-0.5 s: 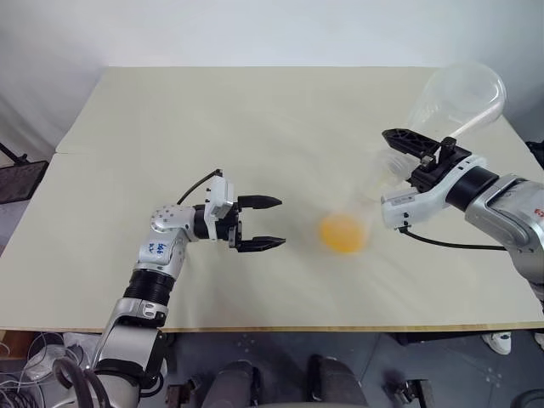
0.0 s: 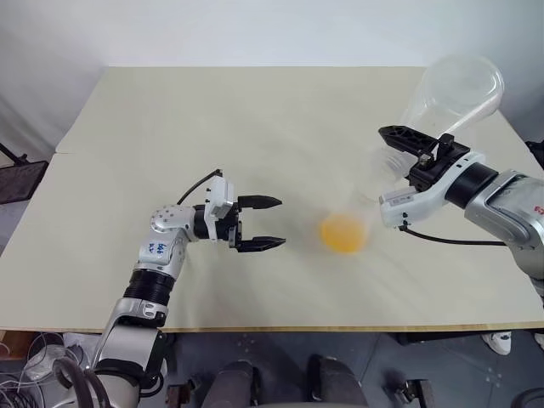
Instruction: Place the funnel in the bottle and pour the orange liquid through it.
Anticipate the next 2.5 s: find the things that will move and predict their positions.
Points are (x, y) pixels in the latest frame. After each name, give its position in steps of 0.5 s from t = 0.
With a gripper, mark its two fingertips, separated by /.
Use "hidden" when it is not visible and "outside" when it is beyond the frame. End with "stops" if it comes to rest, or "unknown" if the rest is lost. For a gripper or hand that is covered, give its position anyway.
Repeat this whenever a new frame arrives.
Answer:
clear plastic bottle: (441, 113) (437, 119) (439, 144) (464, 188) (470, 199) (474, 206)
left gripper: (282, 202)/(286, 241) (282, 202)/(286, 241) (280, 190)/(283, 229) (275, 189)/(277, 228) (273, 190)/(276, 228) (270, 190)/(275, 227)
right gripper: (378, 130)/(393, 145) (375, 138)/(389, 152) (405, 129)/(442, 99) (460, 154)/(495, 145) (465, 161)/(514, 142) (473, 161)/(526, 141)

